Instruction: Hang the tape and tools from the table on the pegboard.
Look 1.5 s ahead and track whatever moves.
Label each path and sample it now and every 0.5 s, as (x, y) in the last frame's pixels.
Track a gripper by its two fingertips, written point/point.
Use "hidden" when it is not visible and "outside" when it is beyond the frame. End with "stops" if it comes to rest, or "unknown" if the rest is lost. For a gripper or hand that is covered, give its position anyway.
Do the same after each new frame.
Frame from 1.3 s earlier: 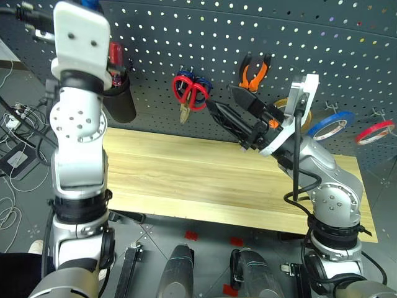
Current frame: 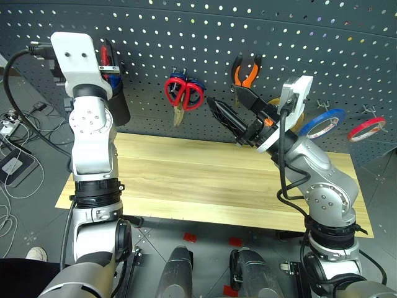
blue-handled screwdriver: (115, 89) (116, 91) (118, 94) (119, 96)
left gripper: (67, 43)/(107, 40) (89, 83)/(129, 81) (116, 128)/(155, 128) (142, 174)/(181, 175)
right gripper: (207, 98)/(233, 86) (229, 117)/(257, 108) (255, 139)/(286, 135) (277, 163)/(311, 164)

